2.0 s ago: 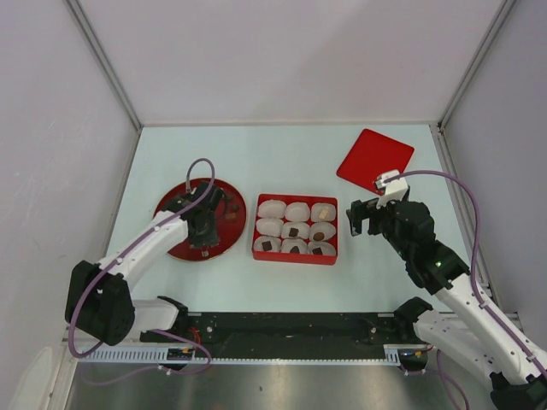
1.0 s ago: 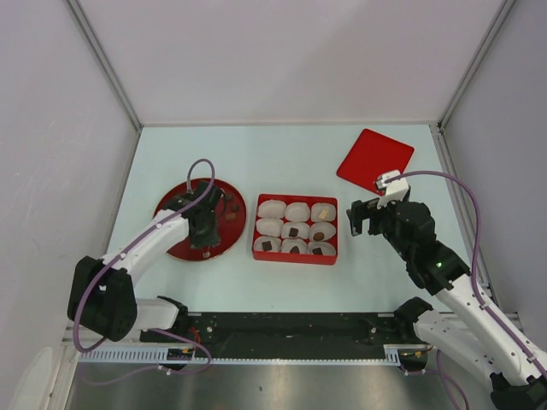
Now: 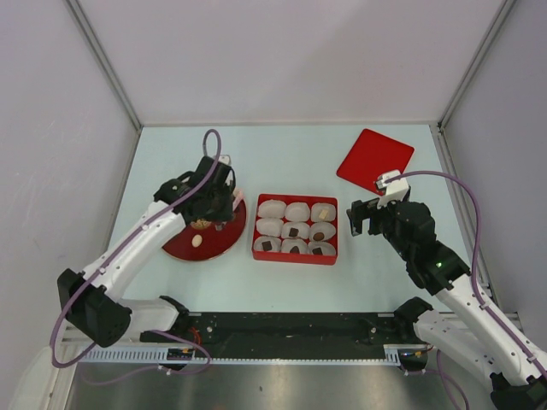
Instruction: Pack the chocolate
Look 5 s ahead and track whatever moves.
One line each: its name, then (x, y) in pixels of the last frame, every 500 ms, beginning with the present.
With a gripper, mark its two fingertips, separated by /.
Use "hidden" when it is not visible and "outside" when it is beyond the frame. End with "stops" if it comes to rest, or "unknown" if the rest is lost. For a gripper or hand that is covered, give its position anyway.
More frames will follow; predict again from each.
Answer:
pink-tipped metal tongs: (228, 210) (256, 224) (266, 231) (267, 232) (264, 230) (239, 216) (227, 211) (226, 213) (226, 218) (227, 223) (231, 209)
white rectangular chocolate: (237, 193) (265, 208) hidden hidden hidden (268, 229) stops
robot's left gripper: (223, 216)/(231, 216) (251, 231)/(259, 233) (255, 238)/(263, 240) (254, 238)/(263, 241) (256, 234)/(265, 237) (239, 212)/(249, 214) (211, 224)/(222, 224) (218, 223)/(229, 222) (220, 231)/(231, 230) (220, 233)/(229, 233) (226, 215)/(235, 215)

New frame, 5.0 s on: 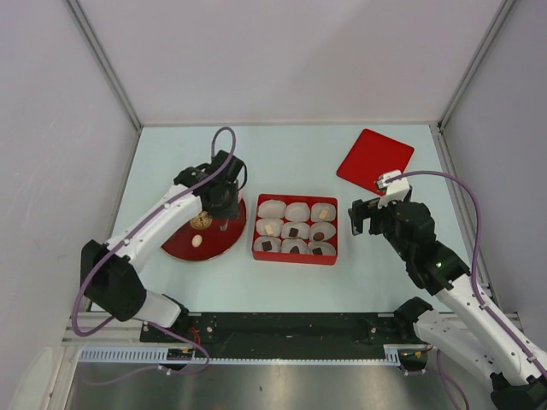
pink-tipped metal tongs: (230, 209) (276, 209) (289, 218) (292, 226) (291, 229) (291, 230) (291, 230) (291, 230) (291, 230) (290, 228) (290, 224)
robot's left gripper: (224, 217)/(233, 217) (264, 211)/(273, 213) (280, 220)/(288, 222) (282, 224)/(293, 227) (283, 219)/(293, 221) (280, 222)/(288, 223) (264, 206)/(275, 208) (202, 189)/(234, 190) (193, 198)/(225, 202) stops
robot's right gripper: (350, 209)/(382, 199) (351, 209)/(382, 199) (351, 209)/(382, 199) (350, 210)/(382, 201) (350, 210)/(382, 201) (346, 213)/(376, 202) (315, 214)/(342, 210) (301, 216)/(316, 222) (296, 222)/(305, 229) (296, 225)/(300, 228) (298, 226)/(299, 227)

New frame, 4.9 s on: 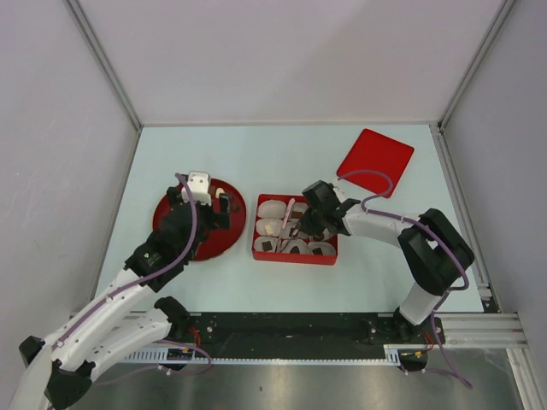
pink-tipped metal tongs: (290, 226) (292, 215) (294, 181) (295, 161) (292, 157) (290, 156) (287, 155) (281, 155) (275, 155) (251, 167) (224, 182)
robot's left gripper: (194, 198)/(226, 201) (204, 199)/(235, 205) (226, 200)/(253, 203) (260, 178)/(274, 177) (280, 175)/(288, 172) (290, 174)/(294, 171) (292, 174)/(294, 172) (291, 174)/(293, 173) (276, 170)/(277, 169) (250, 168)/(253, 168) (223, 193)/(228, 191)
robot's right gripper: (298, 227)/(298, 227) (300, 214)/(300, 214) (300, 176)/(300, 176) (298, 151)/(298, 151) (292, 147)/(292, 147) (290, 148)/(290, 148) (289, 147)/(289, 147) (288, 147)/(288, 149) (288, 149)/(289, 153) (299, 153)/(307, 157) (325, 173)/(346, 173)

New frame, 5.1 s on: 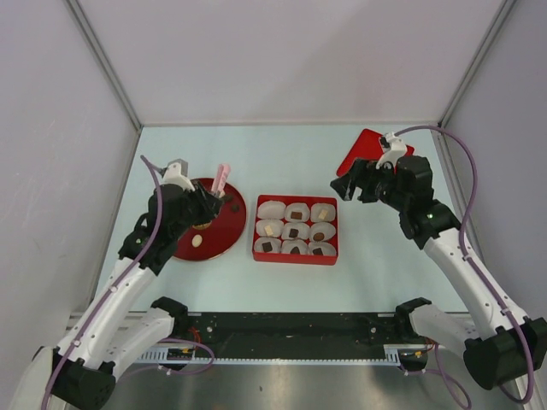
pink-tipped metal tongs: (216, 190) (192, 215) (175, 216) (172, 204) (172, 200) (173, 198) (181, 196) (197, 195) (233, 205) (265, 218) (269, 218)
dark oval chocolate: hidden hidden hidden hidden hidden hidden hidden (213, 182) (243, 192) (273, 205) hidden
robot's left gripper: (215, 202)/(220, 200) (191, 228)/(199, 226) (174, 226)/(182, 223) (174, 212)/(181, 209) (172, 211)/(179, 209) (175, 209)/(181, 207) (176, 205)/(182, 203) (196, 202)/(202, 201) (232, 214)/(238, 215) (256, 221)/(262, 222) (259, 220)/(265, 222)
robot's right gripper: (333, 182)/(356, 181) (339, 203)/(365, 199) (336, 208)/(362, 202) (337, 209)/(363, 202) stops

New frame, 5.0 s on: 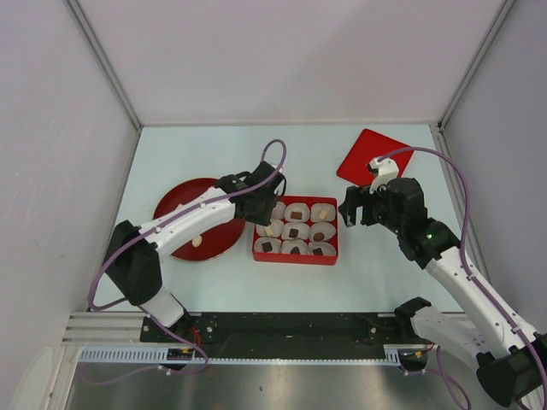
pink-tipped metal tongs: (269, 218) (270, 218) (271, 215) (254, 189) (192, 181) (155, 185) (166, 162) (167, 160) (167, 166) stops
robot's left gripper: (259, 220)/(265, 222) (260, 222)/(266, 223) (259, 216)/(268, 219) (251, 187)/(257, 188) (195, 179)/(200, 178) (157, 190)/(161, 187) (167, 156)/(171, 155) (167, 164)/(172, 164) (158, 177)/(167, 177) (154, 178)/(171, 176) (165, 151)/(194, 148)
robot's right gripper: (340, 207)/(366, 200) (340, 207)/(366, 200) (340, 208)/(366, 200) (340, 208)/(366, 200) (341, 207)/(368, 199) (341, 207)/(367, 200) (340, 208)/(367, 200) (340, 211)/(366, 202) (340, 212)/(365, 203) (347, 207)/(374, 202) (375, 187)/(402, 197)

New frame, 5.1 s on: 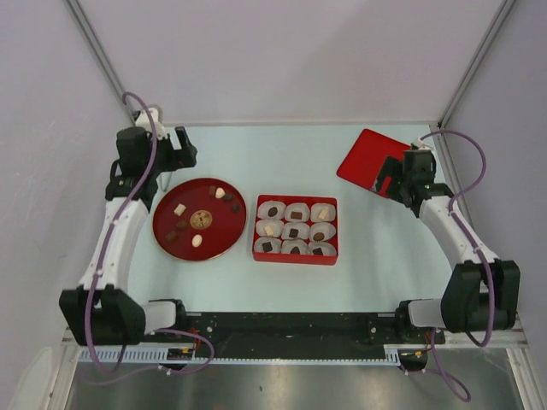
red square lid: (375, 163) (375, 163) (375, 163) (377, 171) (383, 196) (384, 221) (384, 220) (387, 206) (377, 194) (338, 191) (320, 193)
robot's left gripper: (165, 153)/(194, 150) (187, 202)/(214, 200) (191, 213)/(217, 212) (196, 213)/(221, 212) (202, 215)/(227, 215) (206, 218)/(231, 218) (210, 219)/(234, 220) (220, 207)/(244, 211) (235, 201)/(260, 206) (268, 193)/(290, 198) (283, 197)/(297, 196)
robot's right gripper: (377, 186)/(404, 197) (392, 177)/(412, 188) (393, 176)/(401, 180) (404, 182)/(405, 182) (409, 215)/(409, 215) (411, 235)/(417, 239) (414, 235)/(415, 235) (418, 220)/(418, 220) (416, 208)/(416, 208) (369, 199)/(369, 199) (351, 201)/(351, 201)

